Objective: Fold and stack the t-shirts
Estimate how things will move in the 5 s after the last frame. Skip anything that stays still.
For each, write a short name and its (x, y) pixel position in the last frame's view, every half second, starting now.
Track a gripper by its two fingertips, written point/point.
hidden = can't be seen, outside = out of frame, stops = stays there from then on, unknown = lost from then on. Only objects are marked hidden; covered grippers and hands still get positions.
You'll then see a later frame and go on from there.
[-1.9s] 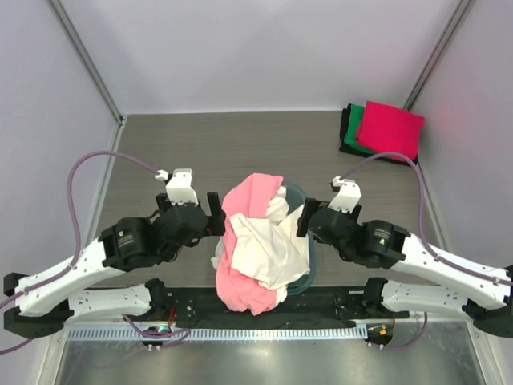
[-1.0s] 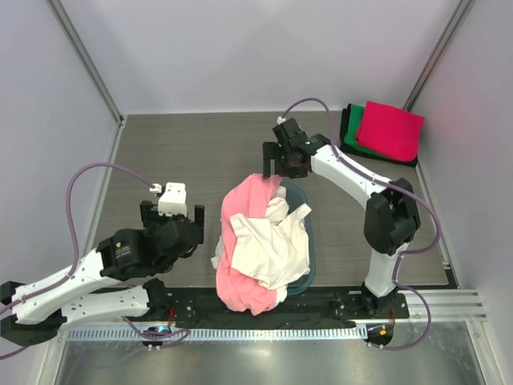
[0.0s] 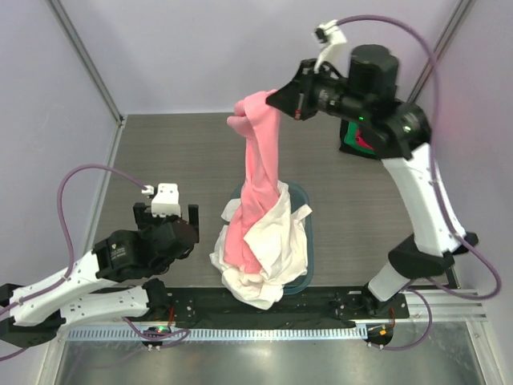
pink t-shirt: (256, 184) (388, 143) (357, 190) (335, 213) (324, 226) (289, 194) (282, 200) (284, 210) stops
cream t-shirt: (263, 247) (261, 244) (259, 241) (206, 186) (183, 138) (182, 130) stops
teal laundry basket: (270, 237) (270, 237) (269, 238) (210, 175) (180, 131) (176, 125) stops
robot's left gripper: (159, 216)/(194, 218) (187, 219)/(219, 222) (228, 230)/(233, 230) (173, 198)/(176, 196) (161, 150)/(162, 146) (159, 152)/(159, 128) (136, 153)/(144, 126) (176, 213)/(193, 197) (197, 205)/(209, 196) (215, 199)/(219, 196) (214, 201)/(214, 201)
robot's right gripper: (269, 98)/(269, 98) (438, 75)/(439, 75) (378, 140)/(378, 140) (367, 158)/(368, 158) (335, 186)/(336, 186) (277, 141)/(278, 141) (339, 142)/(362, 154) (323, 195)/(348, 207) (312, 211)/(337, 219) (303, 235)/(325, 240) (290, 238)/(306, 238)

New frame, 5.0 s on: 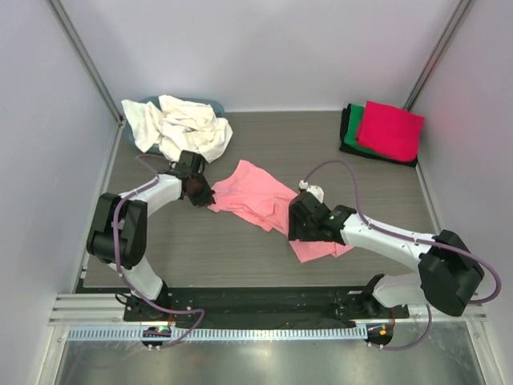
pink t-shirt: (283, 211) (281, 213) (281, 214) (230, 195) (263, 228) (277, 222) stops
robot's left gripper: (214, 202)/(214, 202) (211, 210)/(211, 210) (209, 208)/(209, 208) (181, 158)/(181, 158) (179, 194)/(179, 194) (189, 170)/(197, 166) (175, 215)/(188, 208) (183, 232)/(192, 226) (188, 224)/(188, 223) (183, 217)/(183, 217) (182, 218)/(182, 218)
robot's right gripper: (290, 236)/(305, 236) (289, 224)/(298, 223) (298, 221)/(298, 221) (349, 170)/(349, 170) (370, 201)/(370, 201) (367, 174)/(367, 174) (337, 200)/(363, 205) (331, 209)/(354, 216) (332, 209)/(355, 218) (350, 212)/(366, 223) (353, 213)/(364, 222)

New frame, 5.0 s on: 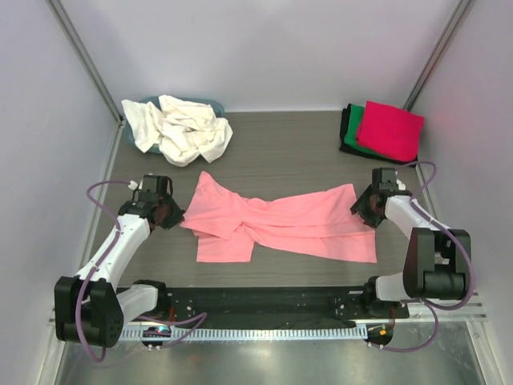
pink t-shirt: (277, 224) (277, 224) (277, 224) (277, 224) (280, 219) (278, 211) (263, 240) (256, 267) (266, 256) stops
robot's left gripper: (182, 218)/(182, 218) (182, 218)/(182, 218) (181, 219)/(181, 219) (181, 220)/(181, 220) (173, 197)/(173, 197) (142, 164)/(142, 164) (76, 189)/(76, 189) (107, 139)/(107, 139) (184, 183)/(201, 175) (179, 203)/(196, 194) (200, 212)/(213, 205)
robot's right gripper: (353, 213)/(364, 222) (354, 211)/(359, 215) (355, 213)/(360, 218) (359, 214)/(359, 214) (365, 186)/(365, 186) (398, 155)/(398, 155) (469, 191)/(469, 191) (439, 171)/(439, 171) (361, 182)/(386, 198) (349, 187)/(372, 202) (329, 204)/(351, 217)

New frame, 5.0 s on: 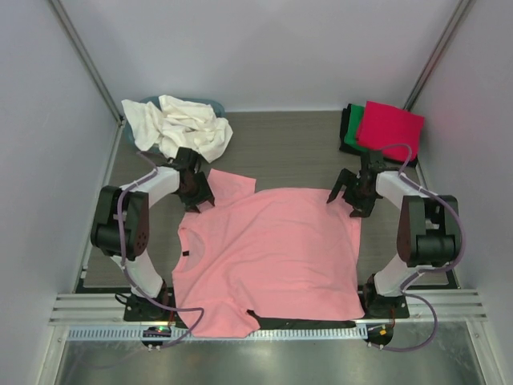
pink t-shirt: (268, 254) (268, 227) (269, 222) (269, 222) (269, 222) (269, 222) (270, 219) (265, 208) stops
robot's left gripper: (200, 211)/(213, 204) (198, 185)/(209, 179) (181, 181)/(198, 171) (197, 257)/(217, 252) (208, 307)/(227, 307) (207, 309)/(223, 307) (217, 273)/(217, 273) (202, 248)/(202, 248) stops
robot's right gripper: (329, 202)/(350, 215) (327, 169)/(348, 181) (324, 157)/(346, 167) (341, 200)/(366, 214) (345, 213)/(368, 232) (343, 216)/(366, 234) (329, 231)/(353, 247) (313, 200)/(336, 211) (331, 199)/(354, 211) (342, 226)/(355, 237) (350, 223)/(350, 223)

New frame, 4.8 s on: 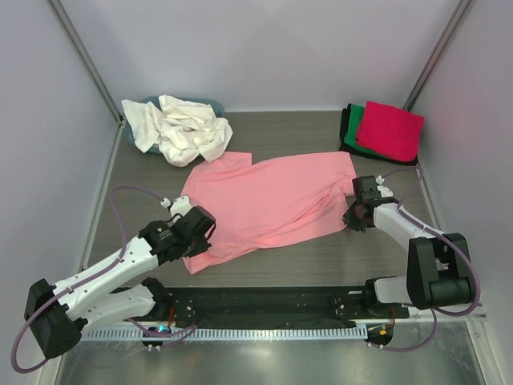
pink t-shirt: (261, 205) (266, 205) (272, 208) (274, 210) (275, 204) (275, 203) (275, 203) (274, 204) (270, 211) (265, 221) (263, 226)
robot's left gripper: (203, 245)/(203, 245) (201, 236)/(201, 236) (192, 253)/(192, 253) (198, 239)/(198, 238) (201, 200)/(201, 200) (186, 189)/(204, 186) (180, 248)/(198, 237) (187, 239)/(193, 232) (173, 209)/(173, 209) (164, 261)/(178, 237) (155, 239)/(172, 215)
robot's right gripper: (347, 223)/(349, 224) (362, 213)/(362, 213) (372, 241)/(372, 241) (368, 240)/(368, 240) (364, 218)/(365, 218) (352, 184)/(376, 196) (350, 223)/(369, 239) (358, 225)/(365, 232) (370, 215)/(370, 215) (360, 219)/(375, 244) (367, 159)/(372, 188)

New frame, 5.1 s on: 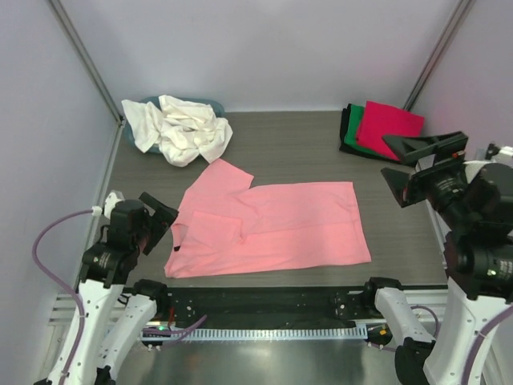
robot's left gripper: (158, 234)/(176, 211) (168, 210)/(188, 190) (189, 173)/(209, 159) (212, 158)/(232, 147) (217, 165)/(236, 157) (219, 165)/(230, 161) (225, 163)/(225, 163) (220, 167)/(220, 167) (220, 169)/(220, 169) (220, 172)/(220, 172) (218, 174)/(218, 174)
robot's right gripper: (385, 135)/(384, 166) (379, 104)/(372, 141) (366, 107)/(360, 145) (358, 109)/(353, 145) (346, 124)/(345, 159) (340, 142)/(343, 174) (335, 165)/(342, 195) (338, 185)/(352, 201) (352, 176)/(361, 182) (347, 179)/(355, 183) (349, 183)/(349, 183)

